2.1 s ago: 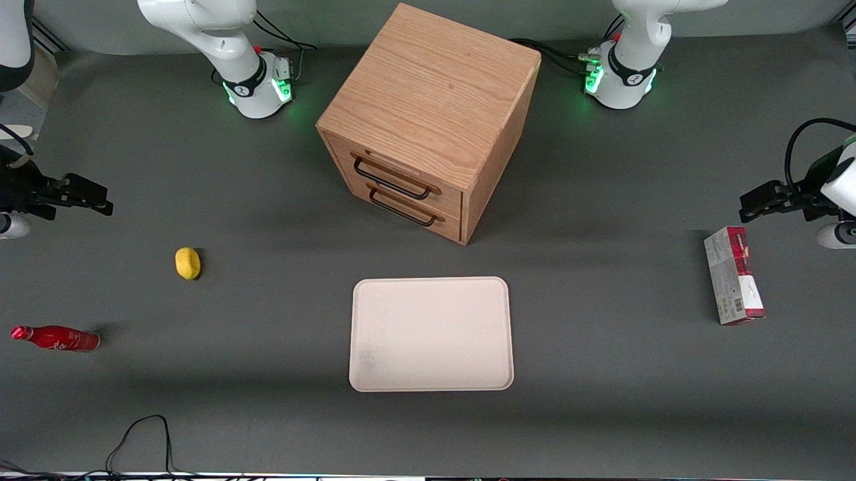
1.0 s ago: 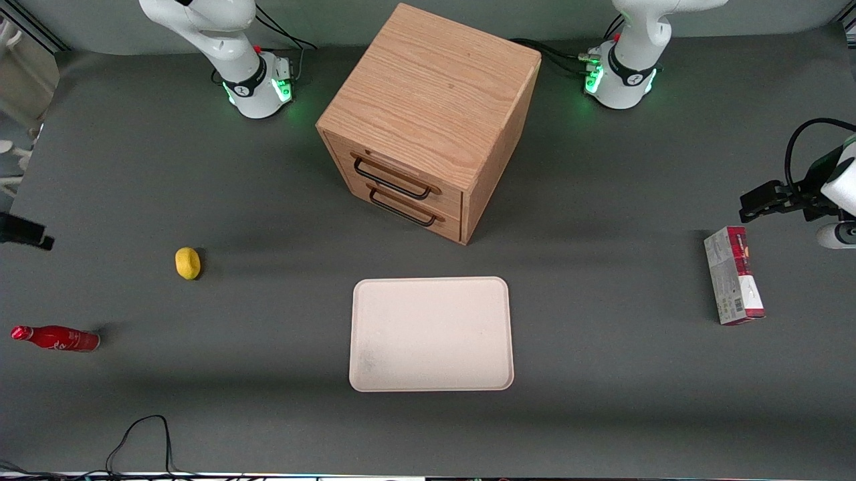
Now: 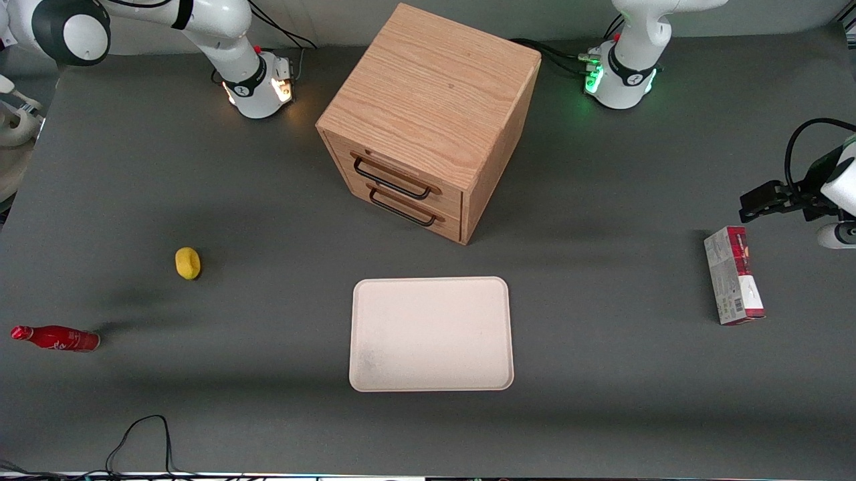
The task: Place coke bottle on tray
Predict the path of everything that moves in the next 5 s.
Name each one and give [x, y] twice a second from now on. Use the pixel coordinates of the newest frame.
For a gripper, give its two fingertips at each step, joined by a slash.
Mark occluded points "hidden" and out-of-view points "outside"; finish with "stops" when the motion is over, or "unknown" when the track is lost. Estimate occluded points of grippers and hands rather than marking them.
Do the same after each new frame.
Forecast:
red coke bottle: [62, 338] [62, 338] [62, 338] [62, 338] [62, 338] [61, 338] [59, 338] hidden hidden [116, 275] [225, 270]
gripper: outside outside/[2, 311] outside/[20, 319] [1, 332]/[41, 328] [7, 334]/[46, 330] [23, 334]/[40, 332] [25, 334]/[39, 332] outside outside outside [198, 252]/[218, 246]

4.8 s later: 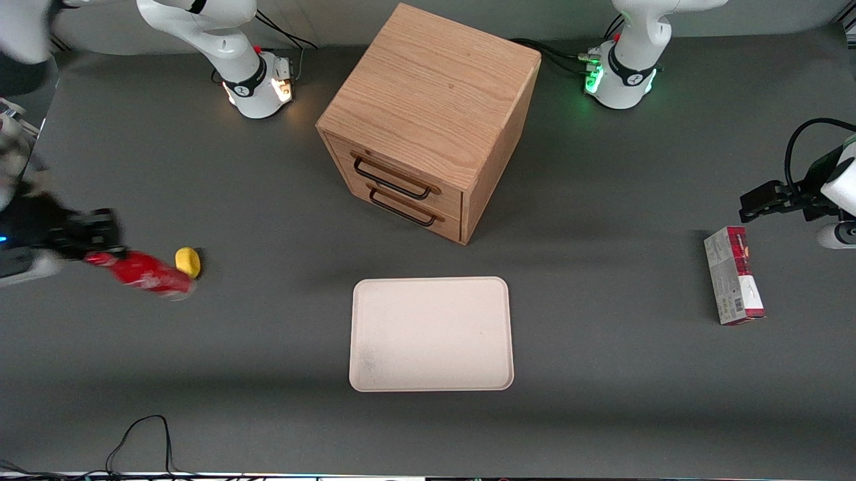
red coke bottle: [146, 273] [298, 273] [346, 304] [370, 329] [371, 341] stops
gripper: [104, 261]/[124, 256] [284, 249]/[303, 244] [332, 278]/[349, 273] [359, 324]/[374, 319] [358, 334]/[372, 329] [358, 336]/[375, 331] [345, 338]/[386, 325] [311, 296]/[359, 283] [232, 241]/[288, 231] [115, 210]/[169, 211] [62, 207]/[115, 209]

